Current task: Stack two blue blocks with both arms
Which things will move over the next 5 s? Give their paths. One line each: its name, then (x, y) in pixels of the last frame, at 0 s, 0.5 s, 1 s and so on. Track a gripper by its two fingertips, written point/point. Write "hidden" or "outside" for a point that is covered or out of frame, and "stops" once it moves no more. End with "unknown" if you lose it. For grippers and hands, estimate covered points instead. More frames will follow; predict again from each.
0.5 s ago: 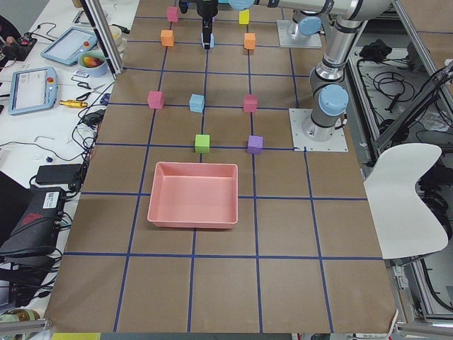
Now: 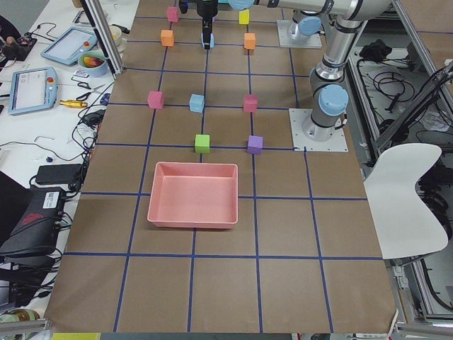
light blue block: (207, 41) (207, 41) (207, 41) (207, 41) (207, 41) (207, 41) (207, 41) (203, 40) (195, 39) (192, 54) (190, 68)
right gripper: (207, 50)/(207, 42) (207, 50)/(207, 42) (207, 50)/(207, 42) (207, 50)/(207, 43) (207, 50)/(207, 43) (207, 50)/(207, 43) (207, 51)/(207, 44) (207, 55)/(207, 48) (207, 65)/(206, 58) (201, 81)/(200, 74) (196, 97)/(195, 90)
left gripper: outside outside outside outside outside (207, 35)/(207, 29) (207, 39)/(207, 33) (202, 41)/(203, 37) (192, 41)/(194, 36) (191, 56)/(192, 50) (189, 70)/(189, 64)

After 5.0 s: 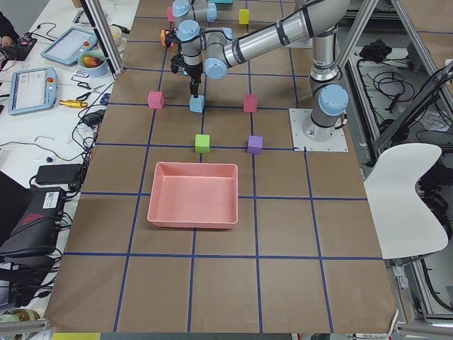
light blue block: (197, 103) (196, 103) (195, 103) (189, 95) (178, 80) (184, 66) (187, 59) stops
right gripper: (195, 98)/(195, 91) (195, 101)/(195, 94) (195, 105)/(195, 98) (189, 98)/(189, 91) (178, 84)/(178, 77) (184, 69)/(183, 63) (188, 61)/(187, 56) (188, 59)/(187, 54) (185, 56)/(184, 50) (182, 52)/(181, 46) (187, 51)/(186, 44)
left gripper: (189, 71)/(189, 65) (188, 54)/(188, 48) (187, 37)/(186, 31) outside outside outside outside outside outside outside outside

